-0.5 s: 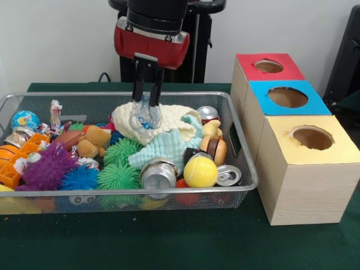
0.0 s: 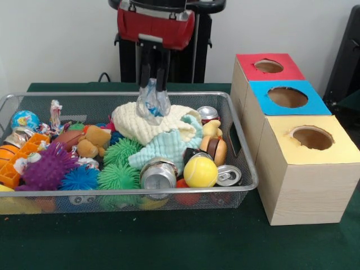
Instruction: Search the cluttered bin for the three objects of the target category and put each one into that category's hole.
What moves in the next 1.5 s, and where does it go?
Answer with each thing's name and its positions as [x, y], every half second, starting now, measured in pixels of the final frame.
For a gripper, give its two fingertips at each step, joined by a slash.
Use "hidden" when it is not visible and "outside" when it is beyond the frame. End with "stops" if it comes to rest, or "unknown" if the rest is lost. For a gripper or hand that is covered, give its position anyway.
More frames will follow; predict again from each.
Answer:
crushed clear plastic bottle: [153, 102] [169, 73] [218, 48] [241, 42]
gripper: [153, 88]/[147, 86] [172, 57]/[165, 56] [233, 25]/[226, 23] [251, 23]/[244, 21]

